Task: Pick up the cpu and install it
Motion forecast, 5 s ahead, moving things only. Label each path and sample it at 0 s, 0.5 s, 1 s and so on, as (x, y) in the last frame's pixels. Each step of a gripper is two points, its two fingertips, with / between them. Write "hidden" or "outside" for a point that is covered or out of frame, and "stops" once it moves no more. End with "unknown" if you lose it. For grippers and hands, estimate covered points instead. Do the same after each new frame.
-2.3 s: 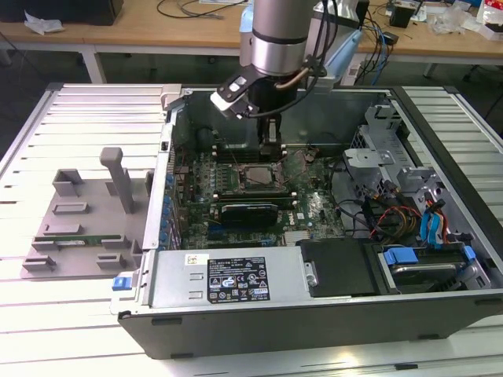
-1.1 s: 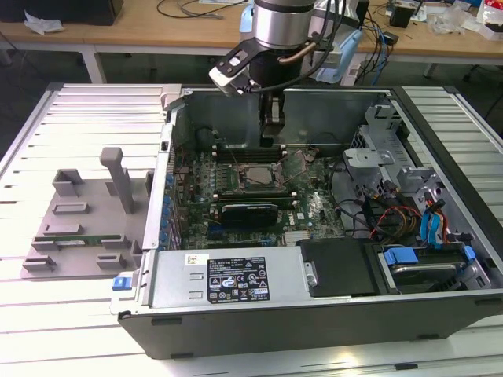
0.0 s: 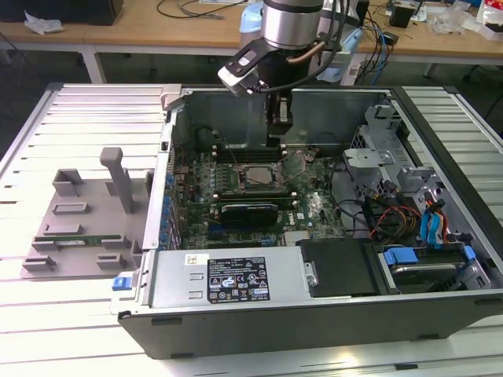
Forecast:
gripper: (269, 145)/(269, 145) (280, 145)/(280, 145) (290, 145)/(290, 145) (298, 145)/(298, 145) (307, 145)/(307, 145) (317, 145)/(317, 145) (321, 150)/(321, 150) (320, 153)/(320, 153) (319, 157)/(318, 157) (316, 161)/(316, 161) (313, 160)/(312, 160)

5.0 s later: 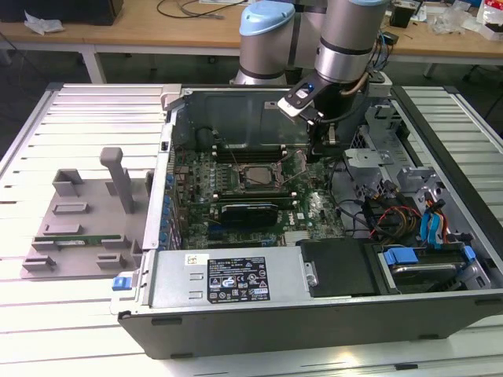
metal CPU socket retention bracket: (292, 167) (292, 167) (291, 167) (290, 166) (288, 165) (286, 164) (283, 163) (280, 163) (275, 166) (269, 169) (264, 172)
gripper: (313, 160)/(312, 160) (312, 160)/(312, 160) (310, 160)/(310, 160) (306, 160)/(306, 160) (304, 160)/(304, 160) (300, 160)/(300, 160) (298, 160)/(298, 160) (293, 160)/(293, 160) (290, 160)/(290, 160) (280, 161)/(280, 161) (278, 162)/(278, 162)

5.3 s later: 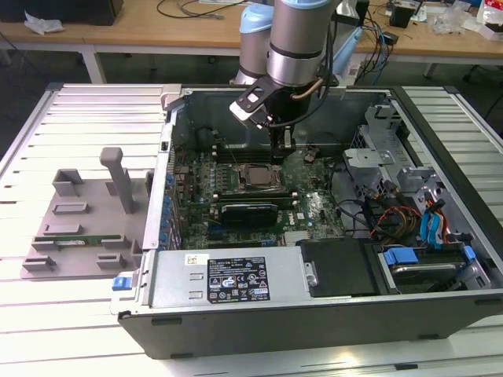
gripper: (275, 163)/(275, 163) (270, 164)/(270, 164) (266, 164)/(266, 164) (261, 165)/(261, 165) (257, 167)/(257, 167) (253, 170)/(253, 169) (249, 173)/(249, 173) (249, 175)/(249, 174) (252, 174)/(252, 174) (252, 171)/(252, 171) (252, 168)/(252, 168)

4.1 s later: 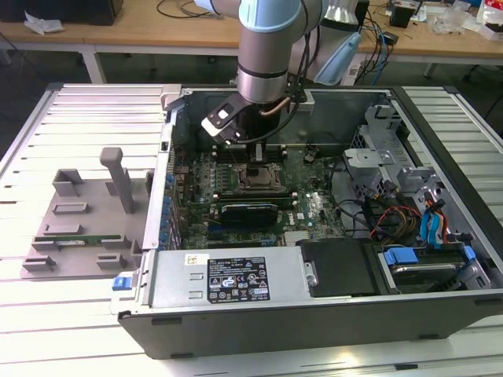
gripper: (252, 174)/(252, 173) (252, 170)/(252, 170) (252, 167)/(252, 167) (253, 165)/(253, 165) (253, 161)/(253, 160) (254, 160)/(254, 160) (254, 156)/(254, 156) stops

